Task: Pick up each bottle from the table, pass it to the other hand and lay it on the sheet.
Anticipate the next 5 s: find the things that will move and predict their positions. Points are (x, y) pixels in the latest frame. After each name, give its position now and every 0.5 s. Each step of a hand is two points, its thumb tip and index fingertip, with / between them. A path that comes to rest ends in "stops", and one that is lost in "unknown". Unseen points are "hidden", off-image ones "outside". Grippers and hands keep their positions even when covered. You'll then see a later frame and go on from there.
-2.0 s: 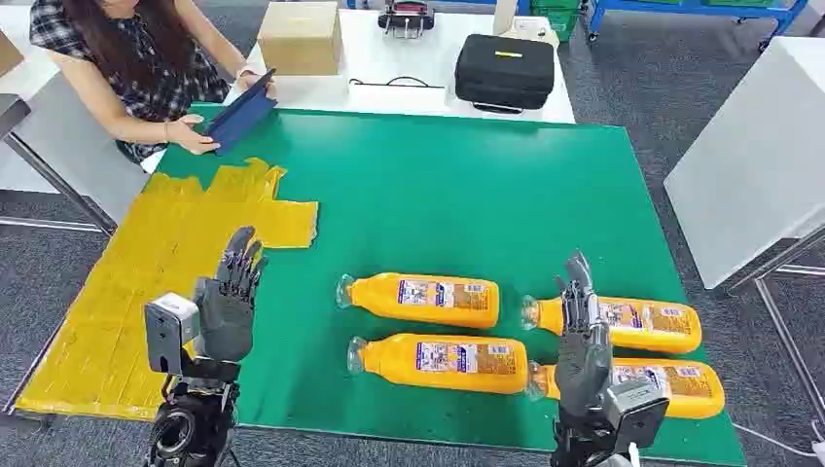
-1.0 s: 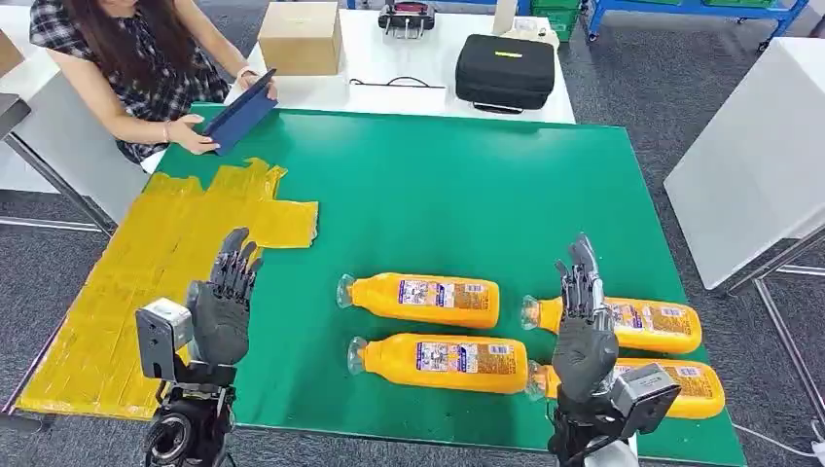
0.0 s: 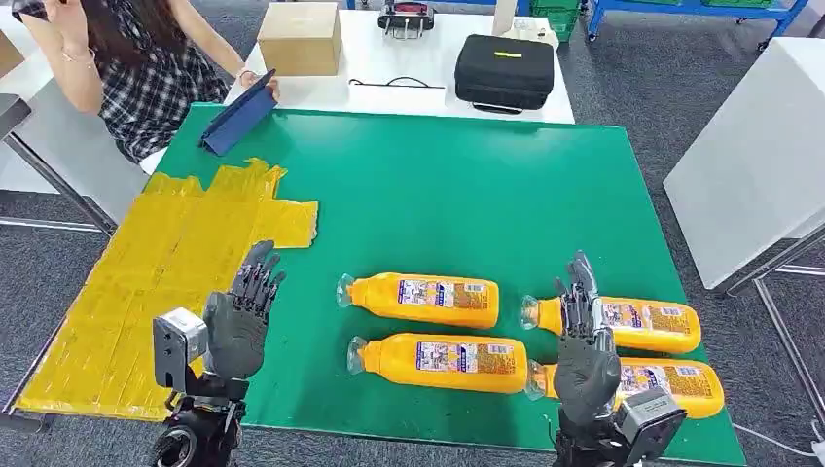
left robot hand: (214, 295)/(268, 243) (208, 294)/(262, 239) (186, 288)/(237, 236) (180, 289)/(234, 236) (175, 290)/(230, 236) (169, 293)/(221, 240) (163, 297)/(214, 243) (155, 297)/(205, 244) (150, 296)/(202, 243) (147, 291)/(197, 239) (143, 286)/(192, 234)
right robot hand: (605, 330)/(580, 253) (597, 326)/(572, 249) (623, 343)/(602, 262) (625, 347)/(607, 260) (603, 360)/(601, 264) (559, 391)/(597, 289) (536, 410)/(595, 306) (543, 416)/(595, 315) (566, 419)/(612, 318) (583, 418)/(621, 323) (599, 417)/(627, 328)
human hand on the left: (81, 6)/(57, 0) (113, 50)/(125, 62) (162, 148)/(159, 165) (162, 157)/(156, 174) outside outside outside outside outside outside outside

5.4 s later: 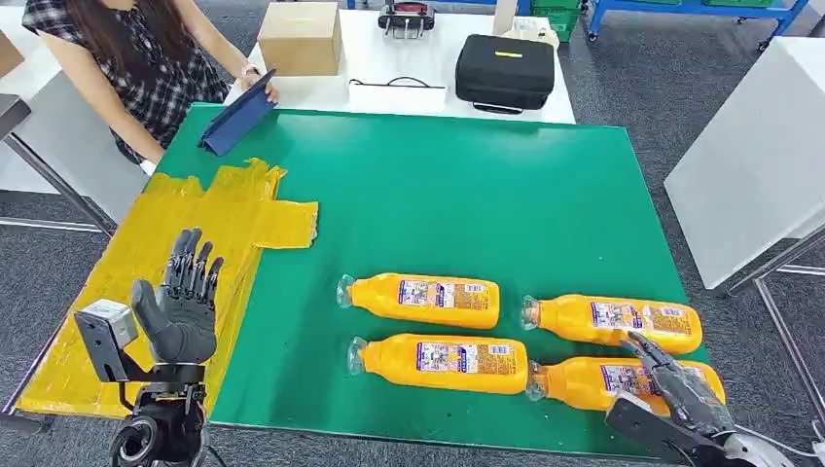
orange detergent bottle: (628, 386) (635, 393) (638, 412) (641, 418) (643, 421) (665, 369) (667, 252) (536, 157) (358, 177) (351, 191) (307, 230)
left robot hand: (140, 283)/(188, 230) (146, 280)/(194, 230) (155, 273)/(203, 225) (156, 271)/(204, 224) (157, 271)/(205, 224) (153, 274)/(203, 225) (173, 270)/(213, 217) (233, 240)/(262, 188) (304, 235)/(280, 175) (305, 237)/(280, 179) (303, 247)/(271, 191)
right robot hand: (611, 415)/(632, 333) (625, 424)/(646, 348) (644, 442)/(665, 378) (658, 456)/(679, 404) (661, 458)/(683, 408) (674, 421)/(707, 362) (655, 320)/(709, 253) (526, 222)/(575, 165) (373, 236)/(393, 173) (366, 248)/(383, 186) (333, 286)/(341, 221)

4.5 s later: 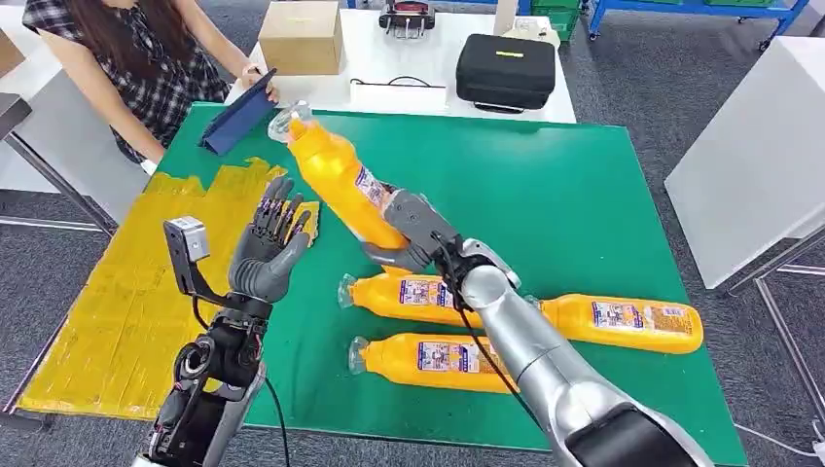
orange detergent bottle: (351, 191) (307, 230) (285, 256) (291, 258) (254, 248) (190, 268) (145, 298) (155, 303) (197, 304) (227, 307) (234, 305)
left robot hand: (305, 237)/(280, 179) (303, 247)/(271, 191) (306, 254)/(275, 201) (314, 251)/(291, 207) (281, 238)/(248, 201) (238, 253)/(197, 221) (216, 283)/(173, 251) (227, 302)/(190, 261) (258, 324)/(237, 272) (277, 330)/(263, 277) (288, 329)/(281, 271)
right robot hand: (366, 248)/(383, 186) (333, 286)/(341, 221) (315, 312)/(316, 244) (320, 313)/(321, 244) (332, 283)/(349, 213) (356, 315)/(369, 238) (386, 374)/(384, 291) (415, 392)/(410, 309) (436, 396)/(441, 312) (442, 396)/(447, 313) (448, 397)/(453, 317)

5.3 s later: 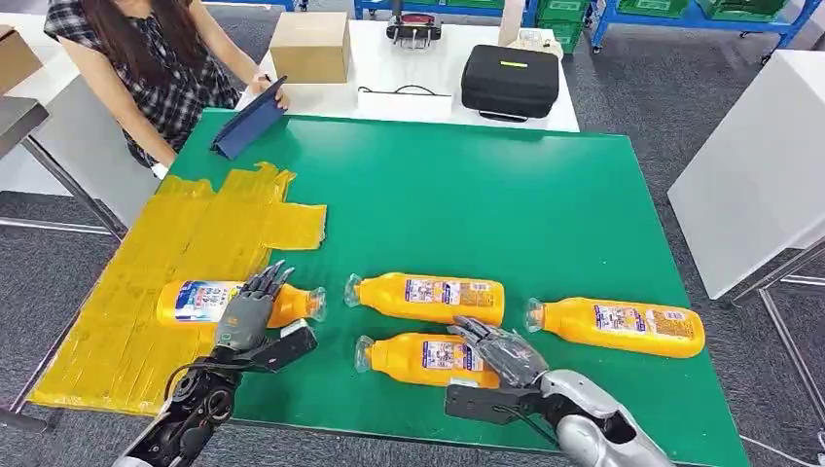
orange detergent bottle: (239, 303) (234, 302) (236, 303) (235, 303) (193, 245) (174, 106) (215, 30) (257, 29) (290, 29) (299, 30) (299, 30)
orange detergent bottle: (440, 362) (447, 352) (454, 368) (455, 369) (454, 318) (439, 231) (409, 189) (351, 209) (321, 230) (318, 250) (326, 259)
cardboard box: (300, 39) (300, 39) (300, 39) (300, 39) (300, 39) (300, 39) (303, 39) (306, 15) (307, 5) stops
left robot hand: (294, 329)/(291, 268) (270, 289)/(252, 242) (239, 264)/(222, 217) (236, 264)/(219, 215) (242, 260)/(245, 219) (279, 272)/(289, 222) (326, 289)/(313, 218) (340, 279)/(309, 209) (338, 269)/(301, 212) (341, 269)/(313, 208) (348, 272)/(329, 210)
right robot hand: (451, 397)/(456, 319) (457, 398)/(468, 323) (462, 409)/(475, 342) (463, 410)/(477, 343) (463, 372)/(480, 303) (445, 304)/(476, 235) (415, 265)/(446, 196) (361, 285)/(378, 211) (333, 300)/(349, 231) (328, 316)/(344, 251) (329, 323)/(350, 261)
human hand on the left: outside outside outside (198, 237)/(177, 247) (162, 218)/(138, 244) (159, 108)/(155, 130) (208, 55)/(225, 69) (251, 53)/(266, 66) (281, 53)/(294, 67) (199, 80)/(206, 93) outside
human hand on the right: (263, 84)/(285, 94) (262, 83)/(284, 94) (262, 84)/(285, 94) (264, 85)/(289, 93) (262, 82)/(286, 88) (230, 52)/(244, 64) (251, 40)/(269, 39) (280, 16)/(300, 10) outside (249, 53)/(260, 49) (261, 69)/(282, 66)

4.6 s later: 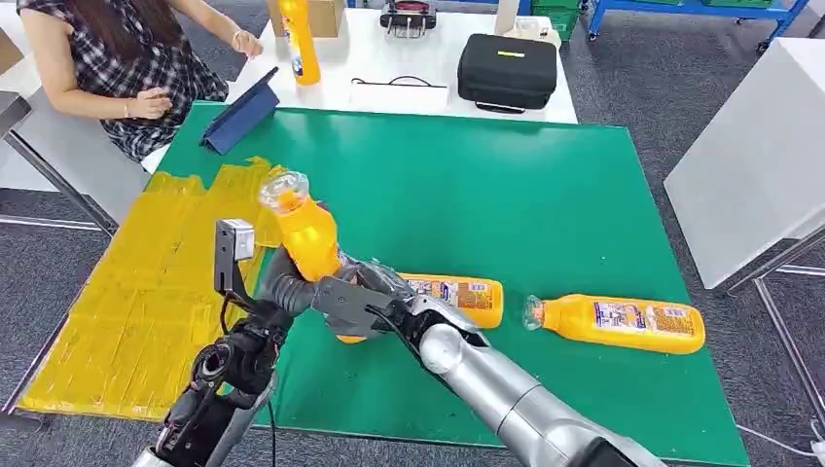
orange detergent bottle: (318, 255) (329, 261) (327, 257) (276, 247) (200, 254) (207, 280) (229, 267) (241, 248) (241, 248) (230, 235) (177, 163)
left robot hand: (343, 270)/(318, 205) (349, 273)/(333, 212) (354, 270)/(329, 215) (310, 259)/(279, 205) (244, 264)/(213, 212) (258, 295)/(231, 243) (267, 299)/(244, 233) (256, 272)/(234, 214) (237, 239)/(209, 190) (223, 216)/(190, 171) (222, 210)/(191, 164)
right robot hand: (327, 321)/(343, 257) (330, 324)/(352, 262) (325, 322)/(352, 256) (347, 302)/(371, 241) (382, 273)/(394, 224) (379, 276)/(385, 227) (378, 281)/(387, 235) (383, 292)/(399, 245) (402, 313)/(417, 253) (426, 329)/(433, 262) (427, 330)/(438, 272)
human hand on the left: (166, 89)/(171, 102) outside outside outside outside outside outside outside (185, 170)/(168, 186) (195, 194)/(172, 217) (162, 162)/(162, 185)
human hand on the right: (249, 53)/(260, 49) (266, 75)/(290, 72) (266, 75)/(290, 73) (266, 75)/(290, 74) (266, 75)/(290, 74) (267, 76)/(291, 74) (269, 77)/(293, 75) (267, 75)/(292, 74) (268, 76)/(294, 74) (271, 78)/(297, 76) (258, 79)/(279, 74)

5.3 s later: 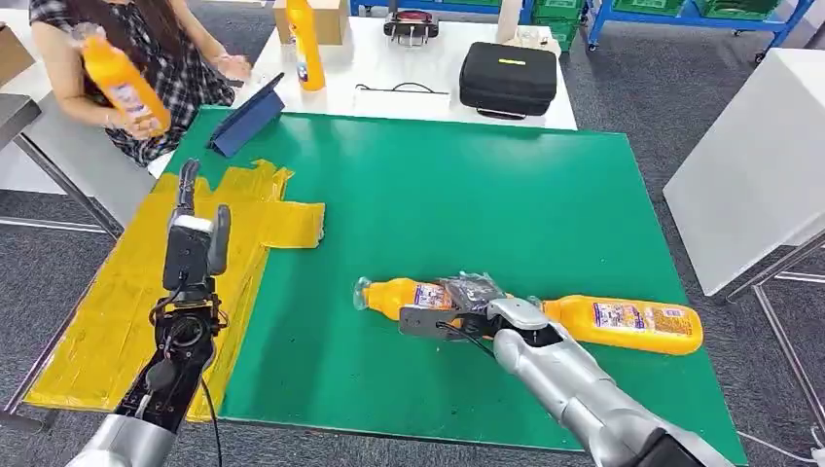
orange detergent bottle: (122, 84) (253, 15) (276, 19) (285, 21) stops
orange detergent bottle: (436, 303) (432, 280) (388, 246) (345, 255) (341, 264) (343, 264) (353, 264) (353, 266) (349, 267) (284, 252) (204, 232)
left robot hand: (223, 208)/(193, 161) (213, 212)/(218, 187) (285, 239)/(270, 198) (335, 261)/(298, 213) (344, 264)/(306, 214) (347, 267)/(318, 205) (358, 267)/(331, 208) (361, 266)/(340, 209) (356, 269)/(344, 218) (307, 258)/(287, 205) (248, 244)/(216, 187)
right robot hand: (425, 330)/(442, 279) (436, 307)/(449, 257) (387, 283)/(409, 228) (344, 294)/(365, 235) (338, 304)/(358, 243) (342, 308)/(360, 243) (348, 308)/(367, 241) (348, 308)/(366, 243) (346, 309)/(364, 244) (367, 287)/(385, 228) (395, 260)/(411, 208)
human hand on the left: (139, 114)/(157, 124) (205, 90)/(209, 102) stops
human hand on the right: (236, 77)/(250, 68) (246, 30)/(266, 21) (255, 17)/(269, 9) (259, 50)/(273, 57) (262, 76)/(288, 74) stops

